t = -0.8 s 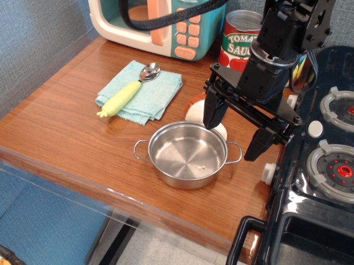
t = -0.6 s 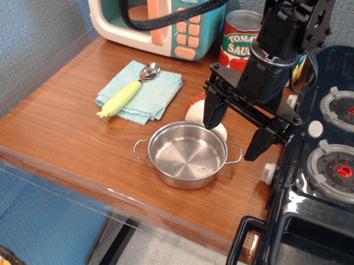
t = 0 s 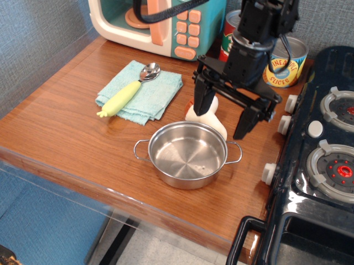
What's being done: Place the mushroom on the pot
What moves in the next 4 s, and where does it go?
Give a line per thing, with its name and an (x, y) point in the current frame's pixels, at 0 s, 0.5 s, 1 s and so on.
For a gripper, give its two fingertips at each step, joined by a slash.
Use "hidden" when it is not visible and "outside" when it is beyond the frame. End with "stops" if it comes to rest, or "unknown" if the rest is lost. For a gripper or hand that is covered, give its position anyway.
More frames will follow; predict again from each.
white toy mushroom with brown cap: (205, 115) (205, 115) (204, 116) (205, 115) (203, 111) (212, 105) (210, 112) (192, 138) (181, 154)
black robot gripper: (199, 114)/(237, 138) (183, 93)/(220, 111) (167, 107)/(201, 122) (170, 108)/(205, 122) (180, 110)/(201, 118) (188, 102)/(205, 109) (184, 102)/(204, 112) (163, 114)/(196, 132) (150, 121)/(190, 144)

